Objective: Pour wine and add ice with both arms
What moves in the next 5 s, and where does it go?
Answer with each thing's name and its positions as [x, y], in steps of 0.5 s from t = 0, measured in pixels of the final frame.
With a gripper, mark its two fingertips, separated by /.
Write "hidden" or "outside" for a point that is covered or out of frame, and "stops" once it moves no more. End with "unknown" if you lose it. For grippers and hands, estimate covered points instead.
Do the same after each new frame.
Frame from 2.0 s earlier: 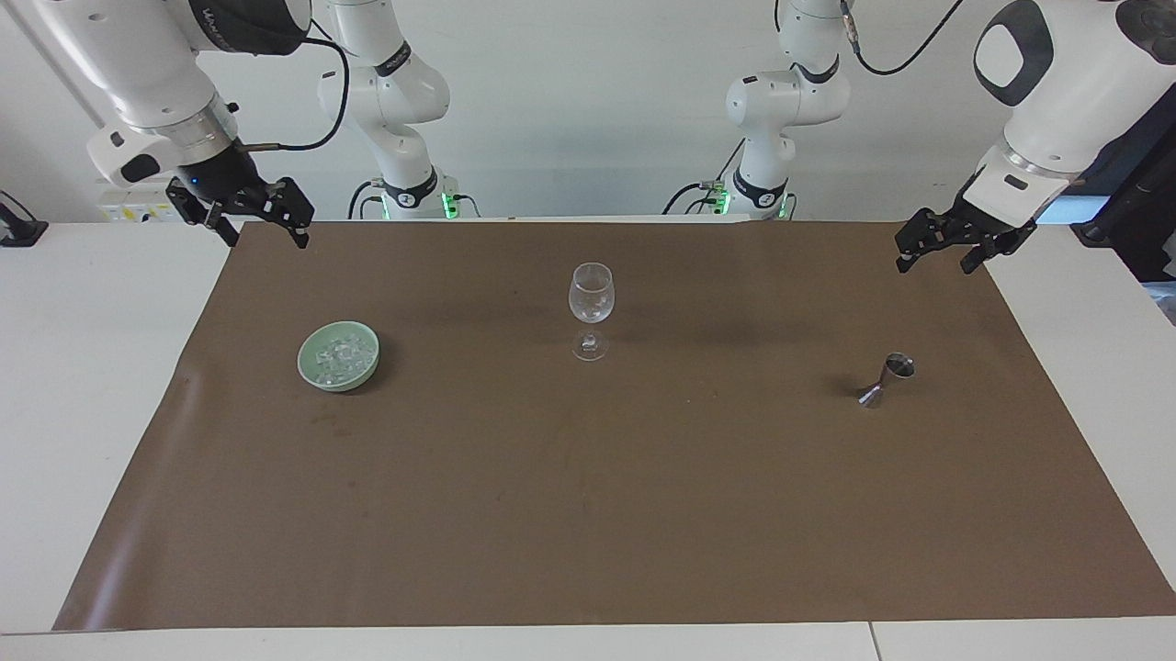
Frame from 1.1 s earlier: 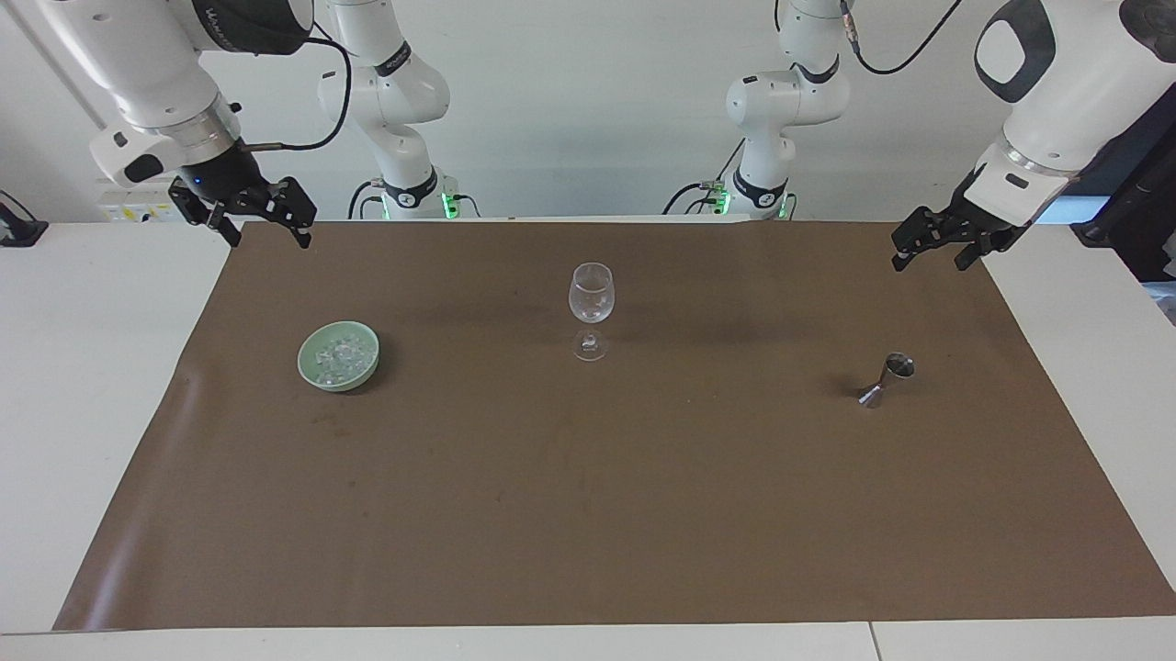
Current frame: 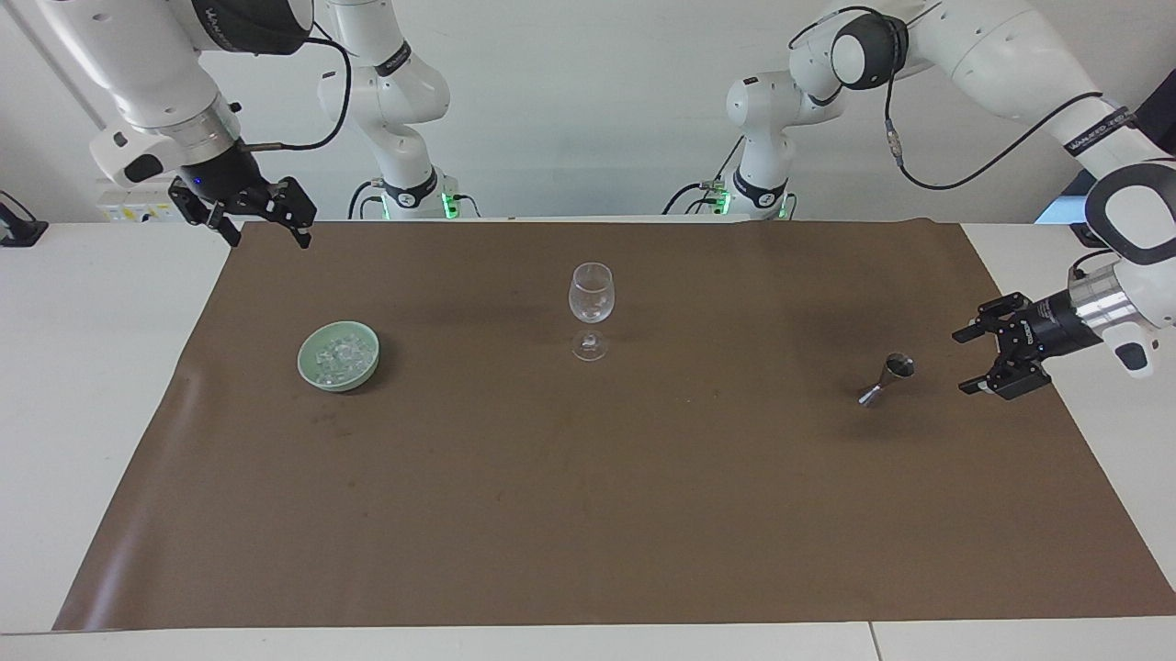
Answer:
metal jigger: [886, 380] [886, 380] [886, 380] [886, 380] [886, 380] [886, 380] [886, 380] [886, 379] [871, 363] [811, 315] [724, 273]
robot's left gripper: [966, 387]/[959, 341] [979, 419]/[956, 371] [939, 423]/[916, 376] [906, 401]/[883, 358] [903, 402]/[874, 360] [898, 403]/[870, 364] [895, 404]/[867, 367] [881, 396]/[869, 380] [872, 383]/[865, 373] [802, 326]/[798, 315] [709, 281]/[710, 271]

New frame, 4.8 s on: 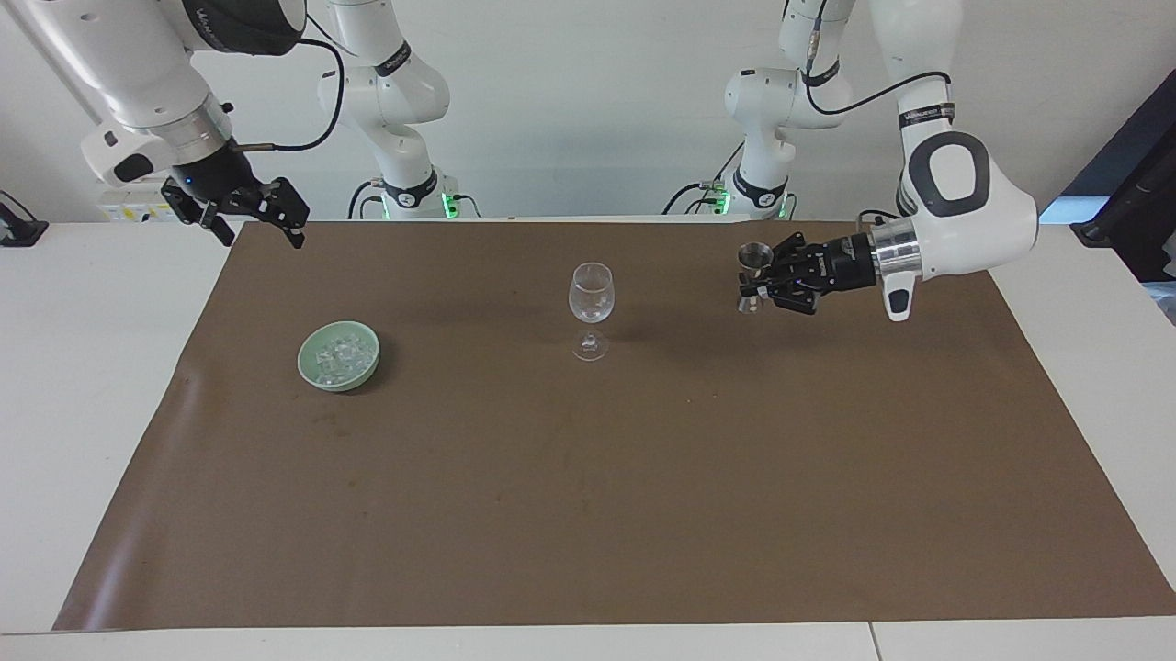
metal jigger: [752, 277] [664, 264] [645, 270] [640, 275] [638, 279] [631, 277] [628, 273] [627, 270] [639, 275] [674, 286] [768, 314]
robot's left gripper: [740, 291]/[739, 280] [658, 278]/[659, 268] [641, 284]/[641, 274] [637, 288]/[637, 279] [639, 293]/[640, 284] [631, 292]/[633, 284] [633, 287]/[636, 279] [629, 284]/[632, 277] [639, 288]/[640, 280] [677, 302]/[677, 293] [767, 331]/[764, 321]
robot's right gripper: [231, 241]/[296, 243] [238, 244]/[302, 246] [275, 279]/[333, 280] [304, 323]/[357, 319] [311, 351]/[357, 346] [320, 355]/[359, 351] [326, 355]/[359, 351] [330, 354]/[359, 351] stops

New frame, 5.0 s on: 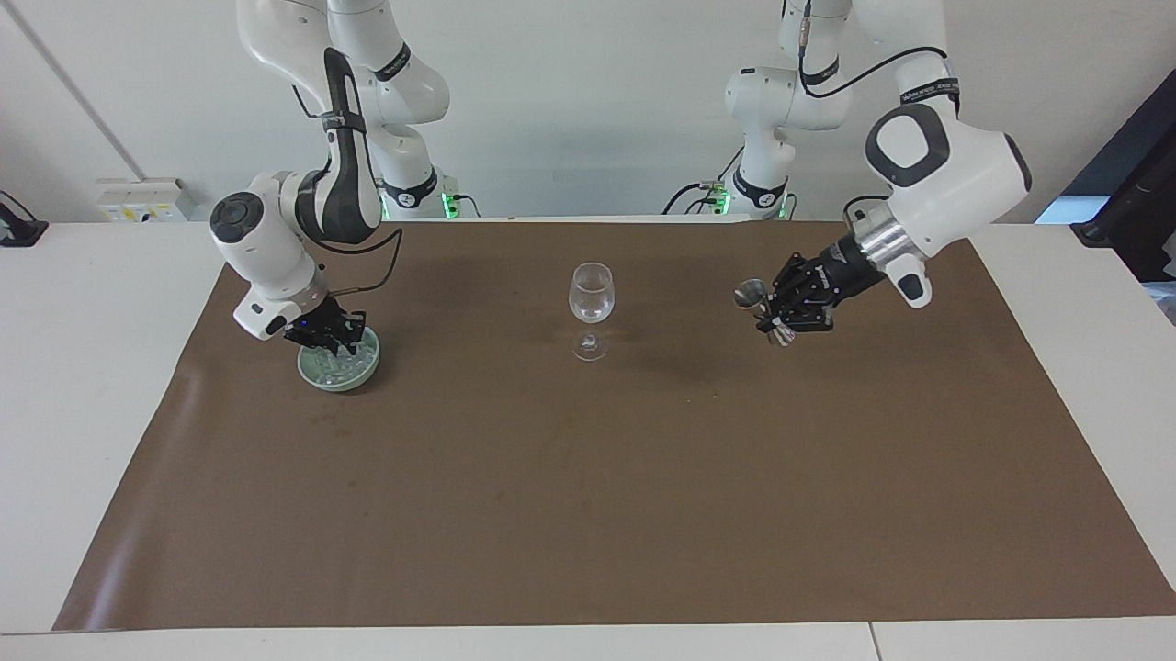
metal jigger: [764, 312] [841, 345] [871, 375] [868, 381] [861, 383] stops
clear ice cube: [344, 351] [347, 343] [375, 311] [502, 263] [588, 268] [596, 291] [592, 305] stops
robot's left gripper: [762, 329]/[759, 319] [838, 362]/[832, 352] [868, 391]/[861, 381] [863, 398]/[856, 388] [856, 397]/[849, 387] [874, 408]/[845, 368] [909, 399]/[883, 358] [964, 389]/[953, 353] [959, 344]/[980, 320] [913, 310]/[964, 303] [901, 268]/[961, 266]
robot's right gripper: [339, 354]/[353, 352] [335, 347]/[349, 345] [359, 314]/[374, 311] [495, 259]/[511, 258] [598, 268]/[613, 267] [586, 278]/[600, 277] [578, 262]/[606, 261] [475, 258]/[533, 262] [311, 266]/[375, 269] [256, 263]/[320, 265] [240, 254]/[305, 255]

